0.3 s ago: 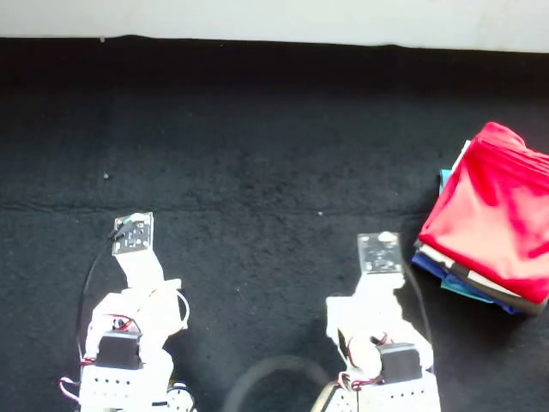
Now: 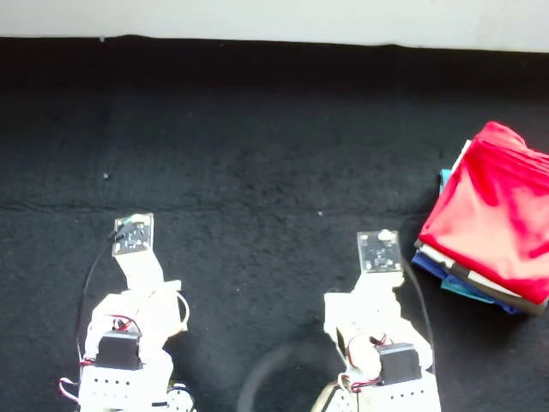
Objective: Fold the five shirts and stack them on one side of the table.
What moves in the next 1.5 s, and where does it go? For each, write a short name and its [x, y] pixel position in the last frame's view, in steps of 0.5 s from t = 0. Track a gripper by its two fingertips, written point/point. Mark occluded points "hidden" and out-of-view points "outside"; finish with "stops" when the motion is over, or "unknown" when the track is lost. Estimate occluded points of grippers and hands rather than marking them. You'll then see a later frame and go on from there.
left gripper: [163, 309]/[154, 309] [160, 325]/[152, 325] stops

